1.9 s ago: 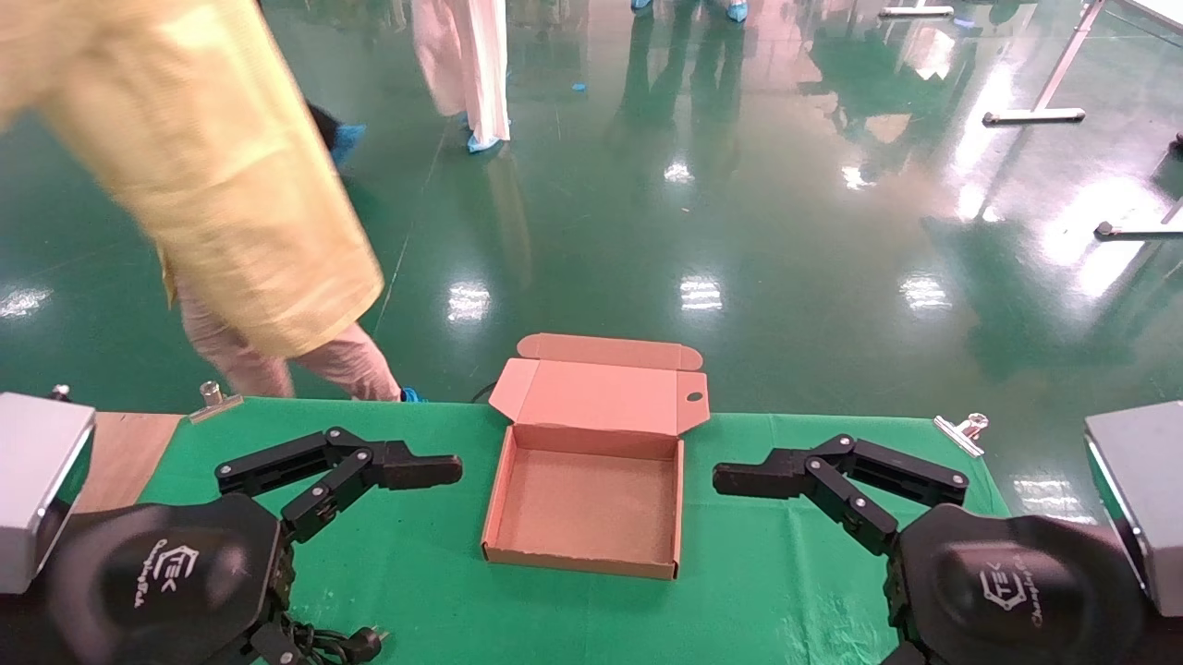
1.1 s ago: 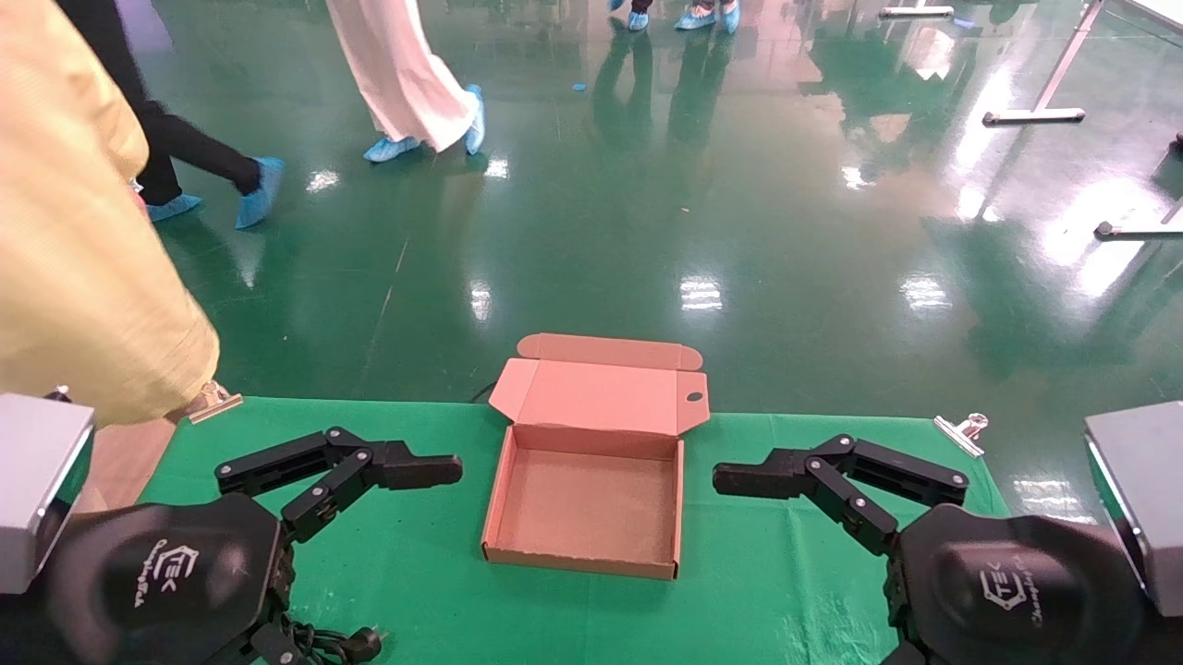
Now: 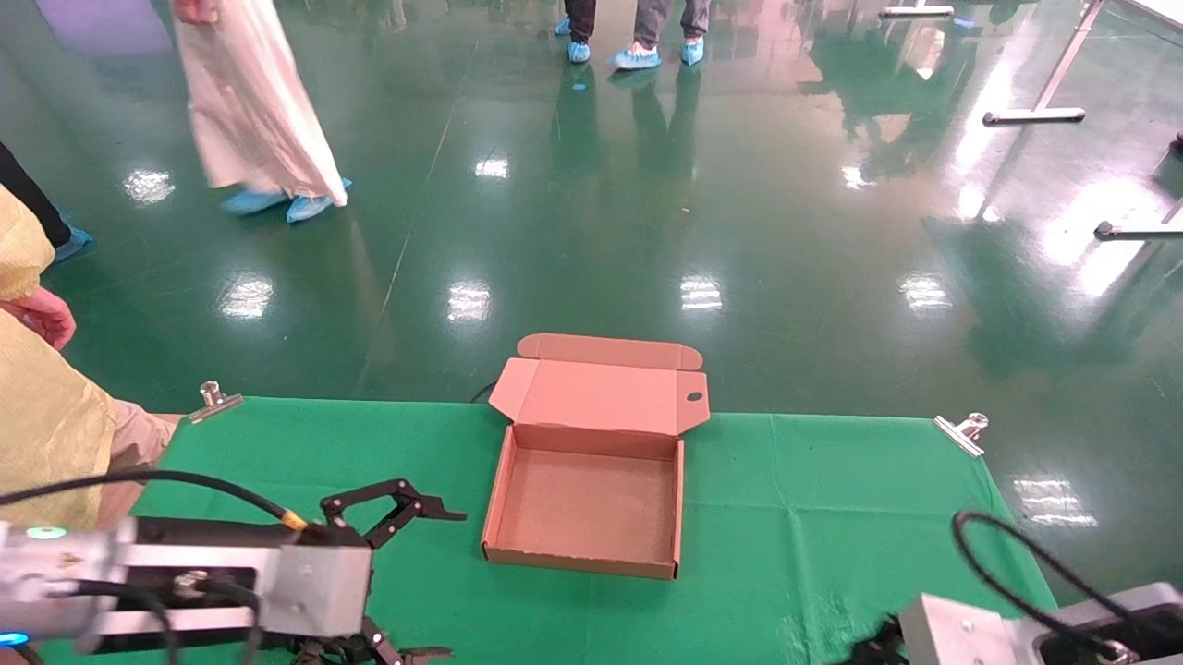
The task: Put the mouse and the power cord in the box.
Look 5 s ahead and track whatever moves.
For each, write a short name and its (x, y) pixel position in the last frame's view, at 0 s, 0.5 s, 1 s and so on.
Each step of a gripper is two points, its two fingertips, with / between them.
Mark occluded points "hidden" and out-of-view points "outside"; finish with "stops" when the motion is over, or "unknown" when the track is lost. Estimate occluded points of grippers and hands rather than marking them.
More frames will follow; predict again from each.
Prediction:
black bundled power cord: (318, 645) (318, 645) (318, 645) (318, 645) (318, 645) (318, 645) (318, 645) (324, 631) (362, 546) (471, 393) (553, 303)
black wired mouse: hidden hidden hidden hidden hidden hidden hidden hidden (966, 630) (824, 481) (782, 310)
robot's left gripper: (439, 628)/(451, 529) (354, 627)/(387, 552) (285, 636)/(331, 571) (272, 656)/(321, 592) (270, 661)/(318, 596) (273, 659)/(316, 602) (284, 652)/(310, 619) (298, 628)/(308, 613) (348, 548)/(356, 535) (450, 397)/(459, 383) (519, 305)/(528, 291)
robot's right gripper: outside outside outside outside outside outside outside outside (853, 632)/(850, 625) (803, 460)/(801, 454) (731, 272)/(730, 266)

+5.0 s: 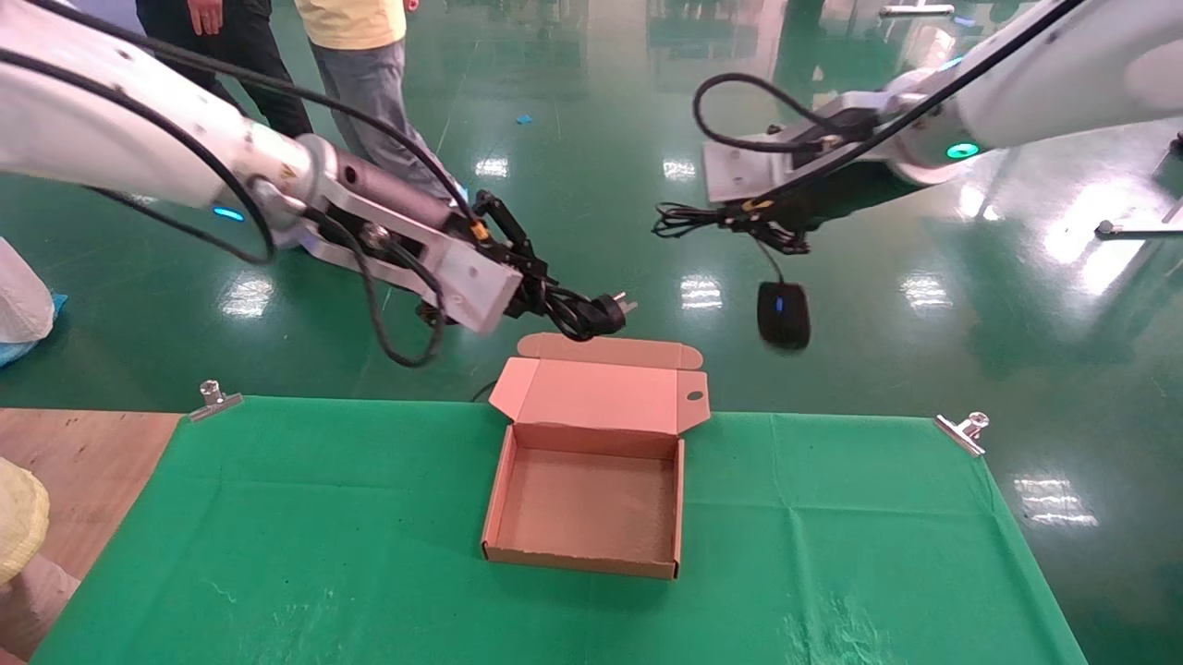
black bundled power cord: (553, 303) (560, 303) (606, 345) (599, 410) (589, 452) (579, 460) (581, 468) stops
black wired mouse: (782, 310) (664, 342) (678, 340) (683, 376) (714, 399) (736, 401) (687, 401) (633, 409) (590, 402) (583, 405) (575, 441)
robot's left gripper: (519, 305)/(528, 291) (539, 302)/(547, 288) (597, 339)/(602, 326) (598, 415)/(603, 405) (592, 460)/(599, 451) (581, 467)/(589, 456) (572, 507)/(586, 477) (501, 473)/(515, 420) (435, 470)/(445, 406) (428, 469)/(434, 405) (424, 461)/(428, 396)
robot's right gripper: (731, 272)/(730, 266) (702, 268)/(701, 262) (698, 304)/(697, 299) (708, 344)/(706, 338) (718, 359)/(717, 353) (715, 361)/(714, 355) (694, 362)/(693, 357) (637, 349)/(636, 343) (582, 389)/(581, 383) (568, 395)/(568, 390) (565, 417)/(564, 411)

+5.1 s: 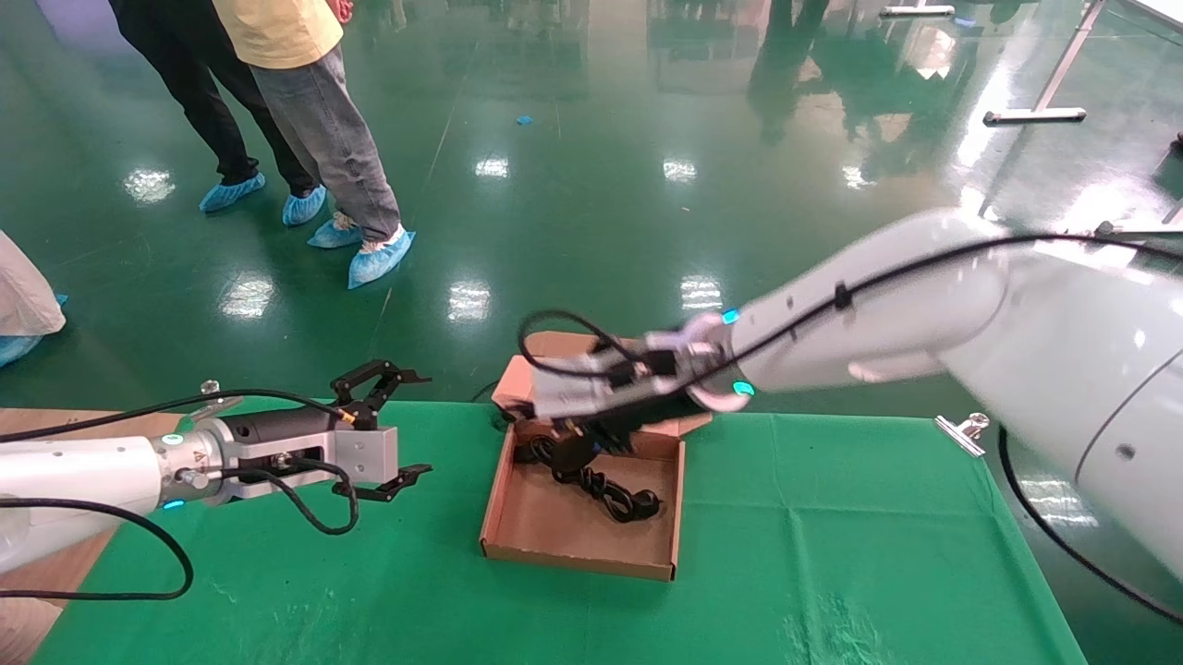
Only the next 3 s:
black wired mouse: (573, 449) (600, 461) (623, 475) stops
robot's left gripper: (424, 461)/(428, 395) (424, 462)/(426, 395) (424, 462)/(426, 395) (435, 458)/(434, 390) (468, 443)/(448, 366) (478, 442)/(450, 355) (468, 500)/(445, 387)
robot's right gripper: (573, 430)/(572, 425) (615, 481)/(614, 476) (618, 491)/(616, 481) (598, 530)/(597, 497) (554, 588)/(566, 519) (560, 595)/(584, 503) (635, 617)/(652, 494)

